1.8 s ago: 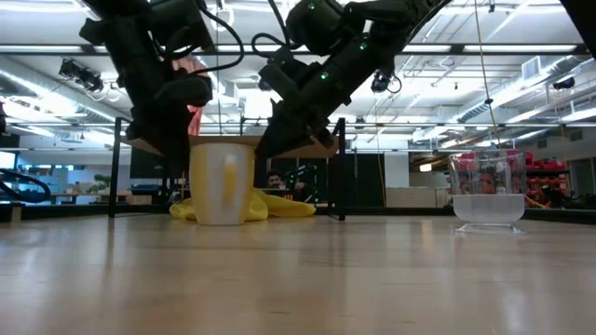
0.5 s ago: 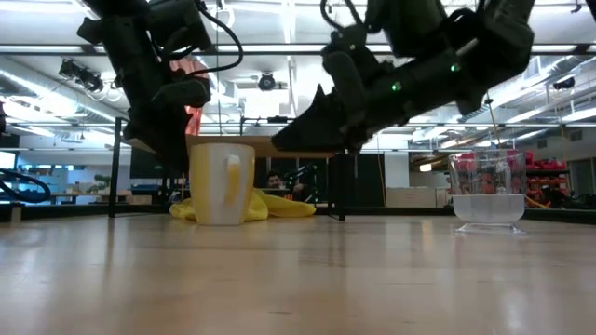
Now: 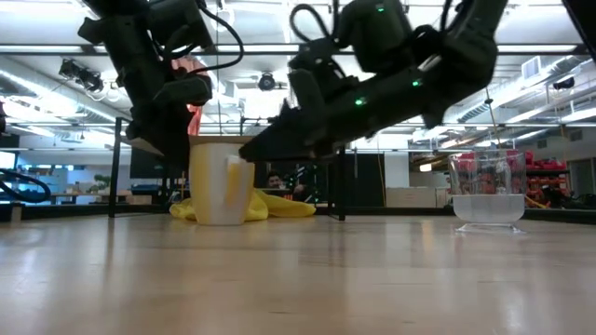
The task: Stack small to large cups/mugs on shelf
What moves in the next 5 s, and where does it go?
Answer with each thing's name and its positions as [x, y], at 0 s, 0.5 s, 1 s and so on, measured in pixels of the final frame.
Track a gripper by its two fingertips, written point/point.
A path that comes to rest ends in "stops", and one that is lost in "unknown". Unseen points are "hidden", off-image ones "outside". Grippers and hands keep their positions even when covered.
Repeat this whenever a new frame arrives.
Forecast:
yellow and white mug: [222, 183] [224, 183] [226, 183] [228, 183] [237, 181] [244, 180] [238, 173] [235, 152] [236, 143] [239, 95] [241, 64]
robot's left gripper: [188, 170]/[189, 169] [190, 169]/[191, 168] [192, 168]/[193, 167] [193, 167]/[194, 167] [198, 165]/[198, 165] [202, 163]/[202, 163] [188, 170]/[189, 169] [144, 182]/[145, 182] [106, 169]/[106, 169] [95, 178]/[96, 178] [118, 175]/[119, 175]
robot's right gripper: [239, 154]/[244, 158] [234, 172]/[240, 174] [233, 170]/[240, 173] [231, 166]/[237, 169] [232, 164]/[235, 166] [233, 164]/[234, 165] [230, 157]/[230, 158] [227, 134]/[227, 134] [228, 124]/[229, 125] [235, 70]/[236, 71] [237, 36]/[238, 37]

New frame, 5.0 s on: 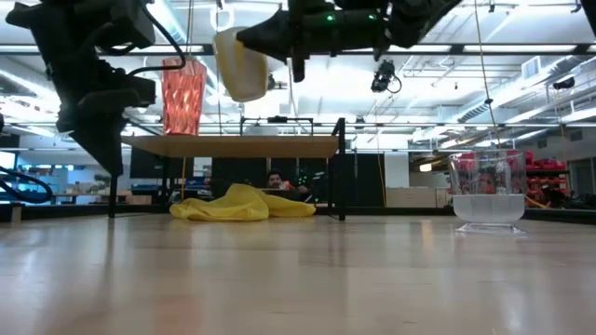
yellow and white mug: [241, 64] [241, 78] [172, 102] [309, 128] [408, 151] [400, 158] [400, 158] [400, 158] [398, 157] [397, 157] [389, 152]
robot's left gripper: [118, 175]/[119, 175] [121, 174]/[122, 174] [160, 159]/[161, 159] [235, 119]/[237, 117] [242, 161]/[244, 160] [249, 161]/[250, 160] [248, 158]/[250, 156] [246, 157]/[248, 154] [245, 158]/[247, 156] [236, 157]/[237, 155] [235, 156]/[236, 153]
robot's right gripper: [237, 36]/[238, 37] [240, 49]/[241, 49] [238, 76]/[238, 76] [228, 112]/[228, 112] [254, 112]/[254, 112] [302, 25]/[302, 27] outside [511, 161]/[493, 160] [541, 174]/[492, 172] outside/[530, 127] [461, 124]/[416, 133]

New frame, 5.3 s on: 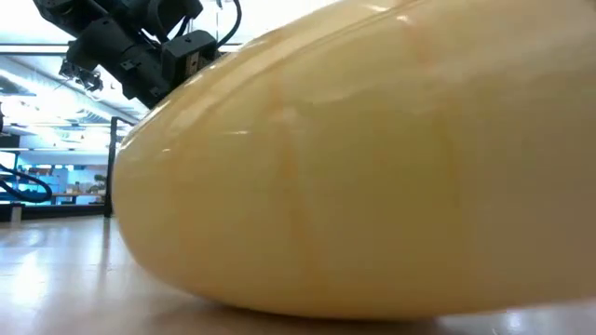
yellow and white mug: [382, 149] [335, 149] [269, 121] [298, 77] [293, 39] [322, 67] [342, 94] [350, 121] [357, 148] [367, 157] [386, 163]
robot's left gripper: [236, 156]/[237, 153] [236, 155]/[236, 154] [235, 157]/[236, 155] [227, 165]/[228, 164] [222, 170]/[222, 170] stops
robot's right gripper: [430, 126]/[392, 133] [367, 131]/[360, 131] [320, 95]/[319, 95] [318, 53]/[318, 53] [312, 22]/[312, 22] [339, 50]/[339, 51] [375, 93]/[374, 94] [384, 129]/[384, 129] [374, 137]/[373, 138] [363, 134]/[362, 134] [384, 137]/[384, 137]

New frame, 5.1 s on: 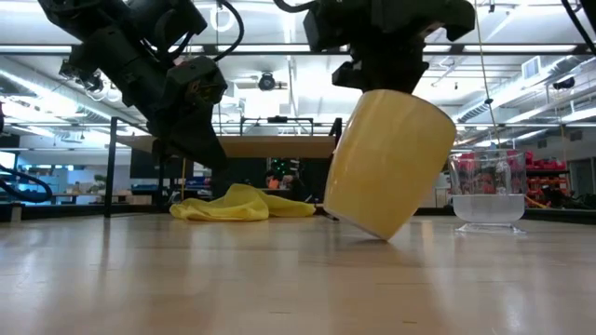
yellow and white mug: [389, 164] [369, 167] [348, 171] [335, 174] [333, 175] [332, 175] [332, 175] [310, 174] [288, 174] [270, 173] [270, 173]
clear footed cup: [488, 191] [488, 191] [488, 191] [488, 191] [488, 191] [488, 191] [488, 191] [461, 191] [434, 191] [412, 192] [410, 192]
robot's right gripper: [385, 137]/[384, 137] [370, 132]/[368, 133] [344, 112]/[341, 114] [326, 142]/[322, 144] [322, 133]/[316, 135] [362, 57]/[358, 61] [465, 57]/[457, 65] [379, 179]/[380, 178] [316, 179]/[316, 178] [351, 194]/[350, 191] [359, 193]/[359, 190]

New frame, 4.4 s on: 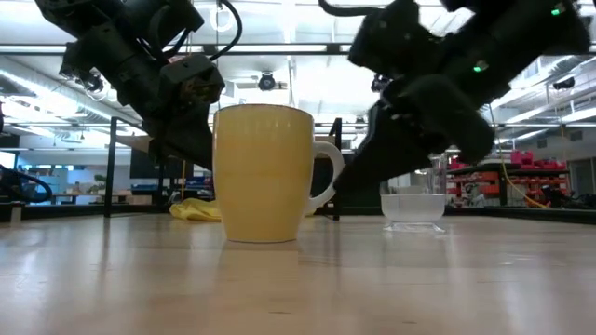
yellow and white mug: [270, 173] [270, 173] [270, 173] [268, 173] [264, 172] [263, 172] [272, 171] [281, 169] [285, 169] [283, 171] [280, 173]
robot's left gripper: [223, 171]/[224, 170] [223, 172]/[224, 171] [223, 172]/[224, 170] [223, 172]/[224, 171] [205, 179]/[205, 179] [178, 129]/[178, 128] [202, 165]/[202, 164] [229, 169]/[229, 167] [226, 178]/[227, 176] [213, 188]/[213, 186] [188, 138]/[185, 131]
robot's right gripper: [337, 192]/[337, 189] [355, 190]/[355, 187] [372, 198]/[372, 196] [367, 196]/[367, 195] [350, 173]/[350, 173] [336, 176]/[336, 175] [320, 155]/[319, 155] [310, 146]/[310, 146] [304, 148]/[304, 148] [321, 165]/[321, 165] [414, 181]/[413, 180]

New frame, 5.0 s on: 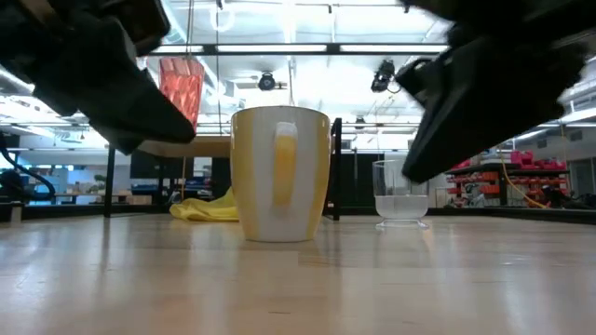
yellow and white mug: [280, 173] [282, 173] [284, 173] [283, 173] [282, 173] [284, 174] [286, 174] [282, 126] [278, 66] [273, 24] [263, 53]
robot's left gripper: [188, 138]/[185, 131] [252, 189]/[248, 185] [264, 180]/[259, 173] [273, 170]/[269, 161] [284, 164]/[281, 152] [296, 157]/[295, 148] [299, 161]/[299, 156] [317, 139]/[318, 135] [329, 46]/[331, 42] outside [269, 30]/[270, 26]
robot's right gripper: [414, 181]/[413, 180] [369, 161]/[367, 159] [322, 158]/[320, 157] [301, 131]/[300, 133] [284, 120]/[283, 123] [283, 121]/[282, 123] [290, 115]/[288, 117] outside outside outside outside

